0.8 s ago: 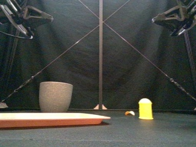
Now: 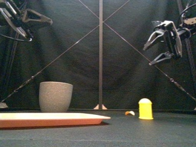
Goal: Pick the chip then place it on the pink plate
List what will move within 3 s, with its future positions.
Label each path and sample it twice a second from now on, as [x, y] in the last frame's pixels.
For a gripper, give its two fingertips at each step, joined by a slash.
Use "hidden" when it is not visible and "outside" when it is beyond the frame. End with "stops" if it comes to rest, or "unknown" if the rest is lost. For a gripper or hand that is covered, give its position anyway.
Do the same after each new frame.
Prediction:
left gripper: [52, 22]/[51, 24] [52, 28]/[51, 30] [51, 35]/[50, 36] [51, 36]/[50, 38] [51, 37]/[50, 39] [50, 38]/[49, 40] [50, 38]/[48, 40]
right gripper: [144, 50]/[149, 64] [136, 62]/[142, 75] [127, 74]/[135, 86] [125, 92]/[134, 103] [124, 104]/[133, 114] [125, 104]/[134, 114] [127, 104]/[136, 115]

